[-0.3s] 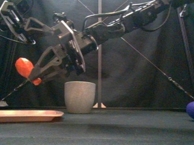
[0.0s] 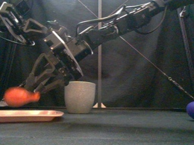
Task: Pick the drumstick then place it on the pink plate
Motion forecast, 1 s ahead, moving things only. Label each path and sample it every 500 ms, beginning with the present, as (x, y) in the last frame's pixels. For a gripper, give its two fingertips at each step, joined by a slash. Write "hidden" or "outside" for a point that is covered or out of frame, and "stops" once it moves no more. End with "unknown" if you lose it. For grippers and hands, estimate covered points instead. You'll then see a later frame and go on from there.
orange toy drumstick: (20, 97) (13, 107) (17, 107)
left gripper: (50, 32)/(49, 33) (53, 35)/(52, 37) (52, 36)/(51, 37)
right gripper: (26, 90)/(35, 93) (35, 88)/(45, 91) (78, 63)/(82, 69)

